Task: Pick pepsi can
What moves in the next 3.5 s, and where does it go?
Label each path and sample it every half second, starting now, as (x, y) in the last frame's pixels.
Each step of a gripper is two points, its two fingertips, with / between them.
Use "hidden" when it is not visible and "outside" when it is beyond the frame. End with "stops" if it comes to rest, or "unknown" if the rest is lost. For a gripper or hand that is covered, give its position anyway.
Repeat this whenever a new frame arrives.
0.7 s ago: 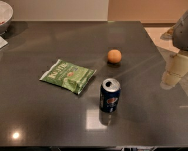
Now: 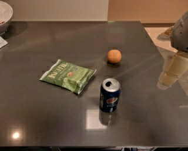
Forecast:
blue Pepsi can: (110, 95) (110, 95) (110, 95) (110, 95) (110, 95) (109, 94) (109, 92) (114, 79)
robot gripper: (157, 38)/(161, 88) (142, 43)/(147, 93) (126, 50)/(133, 99) (114, 58)/(123, 106) (108, 64)/(120, 111) (106, 71)/(114, 104) (104, 78)/(108, 98) (111, 64)/(113, 85)

